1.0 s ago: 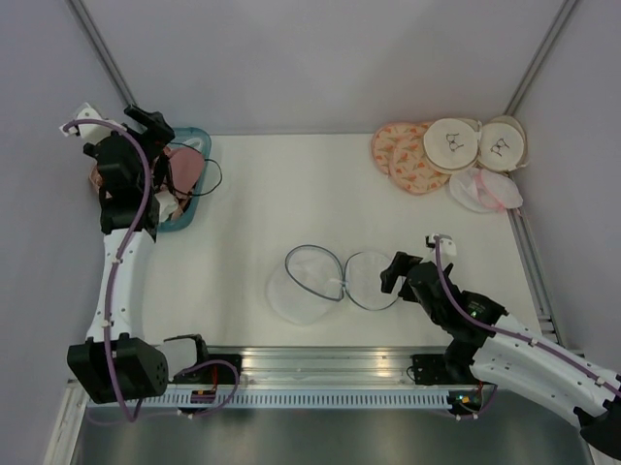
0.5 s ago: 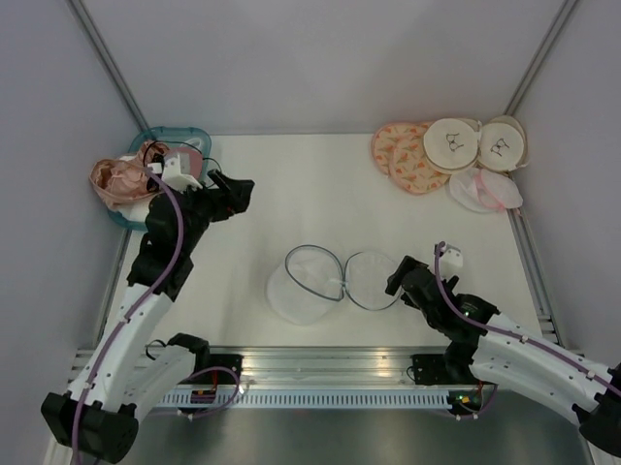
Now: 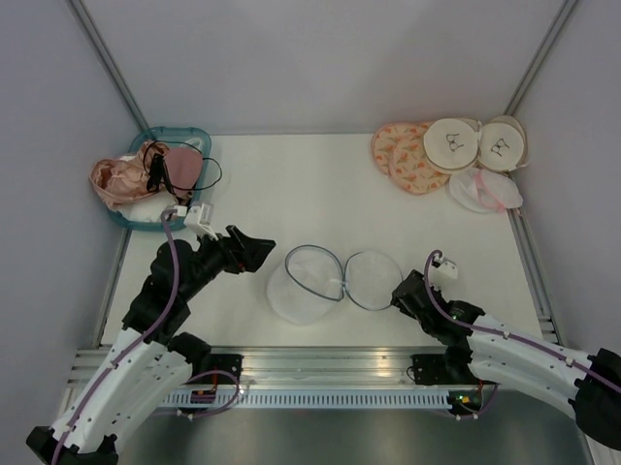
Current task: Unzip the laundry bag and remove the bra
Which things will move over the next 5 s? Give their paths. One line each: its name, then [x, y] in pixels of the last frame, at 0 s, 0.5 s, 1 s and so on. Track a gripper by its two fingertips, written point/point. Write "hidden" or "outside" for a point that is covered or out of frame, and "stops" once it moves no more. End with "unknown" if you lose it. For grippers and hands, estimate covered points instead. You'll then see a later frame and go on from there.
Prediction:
white mesh laundry bag with blue trim: [330, 284] [330, 284] [339, 270] [342, 245] [348, 240] [308, 259] [282, 290] [295, 288] [300, 288] stops
robot's left gripper: [250, 240]/[273, 241] [247, 246]/[270, 248] [242, 252]/[265, 253] [234, 258]/[258, 259] [232, 259]/[256, 260] [219, 262]/[244, 259] [218, 263]/[244, 260] [245, 270]/[272, 268] stops
robot's right gripper: [394, 292]/[407, 298] [393, 291]/[393, 292] [402, 255]/[402, 255] [406, 205]/[406, 205] [390, 221]/[390, 221] [321, 261]/[321, 261] [299, 294]/[331, 280] [339, 273]/[381, 263] [376, 282]/[408, 285] [359, 295]/[384, 303] [350, 294]/[367, 301]

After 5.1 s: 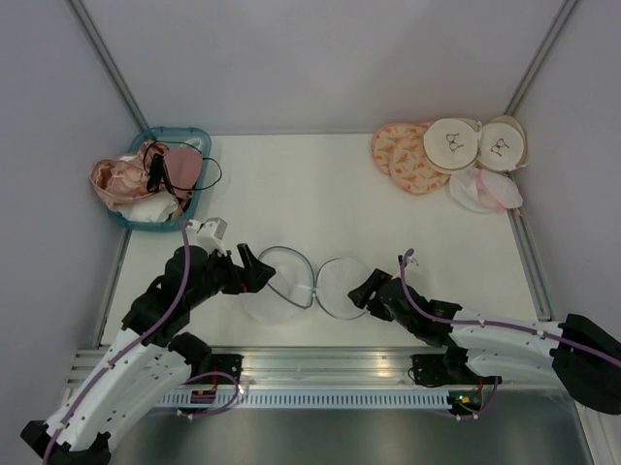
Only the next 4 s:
white mesh laundry bag with blue trim: [302, 287] [303, 288] [311, 279] [327, 263] [369, 229] [377, 222] [364, 234] [360, 239] [360, 239]
robot's left gripper: [246, 269]/[273, 269] [247, 271]/[274, 270] [247, 271]/[274, 271] [246, 271]/[272, 270] [246, 271]/[272, 270] [244, 270]/[270, 270] [236, 274]/[263, 274] [248, 268]/[274, 268] [292, 263]/[315, 267]
robot's right gripper: [350, 293]/[368, 300] [361, 293]/[380, 301] [353, 296]/[360, 300] [376, 278]/[376, 278] [432, 232]/[432, 232] [401, 225]/[401, 225] [379, 257]/[382, 256] [348, 272]/[384, 263] [382, 268]/[421, 263]

